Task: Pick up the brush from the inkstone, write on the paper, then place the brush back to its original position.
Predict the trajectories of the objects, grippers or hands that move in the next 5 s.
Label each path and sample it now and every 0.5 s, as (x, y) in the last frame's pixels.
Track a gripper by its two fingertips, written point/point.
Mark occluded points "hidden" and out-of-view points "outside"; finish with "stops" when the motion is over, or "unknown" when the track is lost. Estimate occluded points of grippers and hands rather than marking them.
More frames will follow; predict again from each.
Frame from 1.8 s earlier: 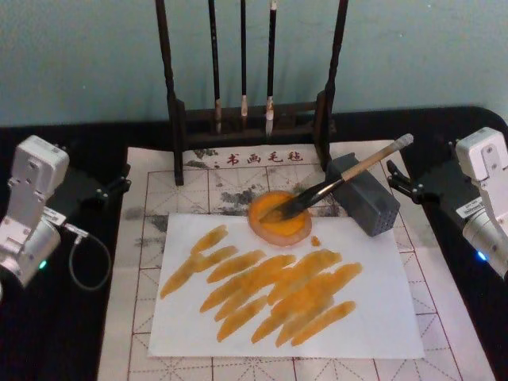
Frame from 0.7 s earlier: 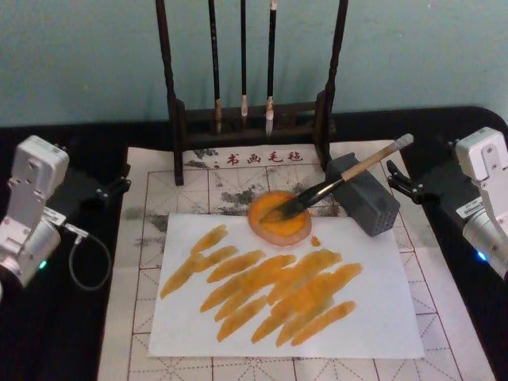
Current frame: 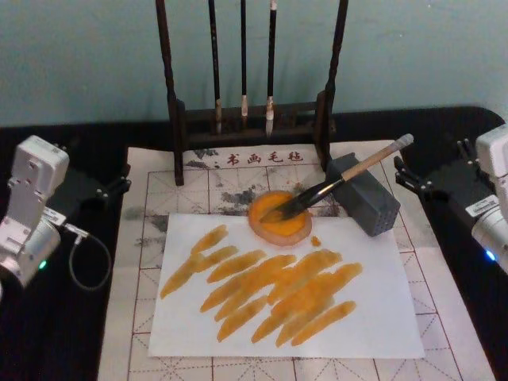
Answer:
robot's right gripper: (397, 159)/(444, 135) (403, 156)/(449, 140) (398, 155)/(435, 151) (393, 152)/(421, 159) (390, 144)/(412, 157) (390, 136)/(404, 156) (383, 135)/(395, 156) (377, 134)/(387, 156) (378, 134)/(388, 156) (378, 134)/(388, 156) (379, 137)/(386, 152)

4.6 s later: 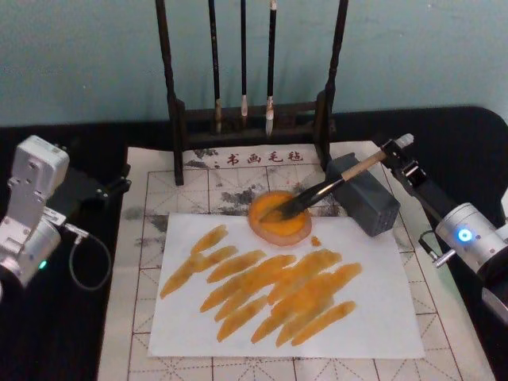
large calligraphy brush with wooden handle: (336, 180) (336, 180) (336, 180) (336, 179) (336, 178) (336, 173) (332, 174) (325, 184) (320, 196) (313, 211) (303, 230)
robot's right gripper: (378, 134)/(388, 156) (379, 138)/(385, 151) (383, 144)/(385, 148) (383, 144)/(385, 148) (384, 144)/(386, 148) (385, 137)/(387, 142) (380, 136)/(382, 140) (373, 143)/(374, 147) (367, 150)/(368, 153) (356, 159)/(357, 162) (342, 172)/(344, 174)

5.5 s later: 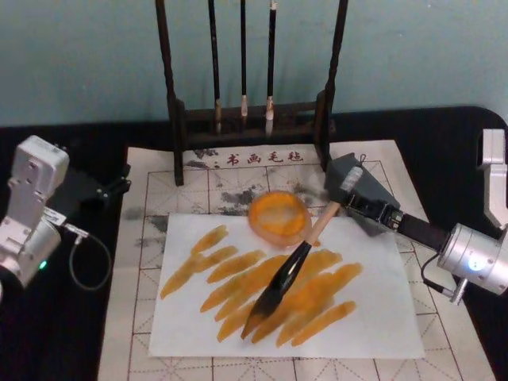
large calligraphy brush with wooden handle: (300, 253) (295, 260) (290, 264) (284, 267) (283, 267) (292, 260) (303, 247) (311, 231) (320, 215) (329, 198) (336, 182)
robot's right gripper: (334, 190)/(336, 192) (326, 195)/(327, 196) (314, 201)/(315, 202) (310, 203)/(312, 204) (314, 201)/(315, 203) (323, 195)/(325, 197) (337, 187)/(339, 189) (355, 173)/(357, 175) (367, 158)/(368, 161) (373, 149)/(374, 153) (385, 139)/(386, 143)

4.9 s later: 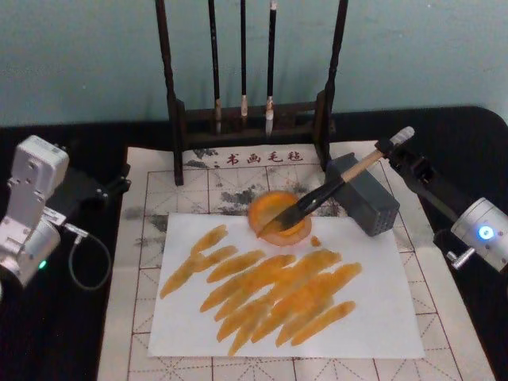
robot's right gripper: (383, 140)/(384, 144) (391, 138)/(392, 142) (390, 140)/(392, 145) (388, 143)/(390, 147) (384, 147)/(386, 151) (384, 147)/(386, 151) (382, 145)/(386, 152) (379, 139)/(388, 157) (378, 137)/(390, 159) (385, 142)/(403, 160) (401, 159)/(433, 166)

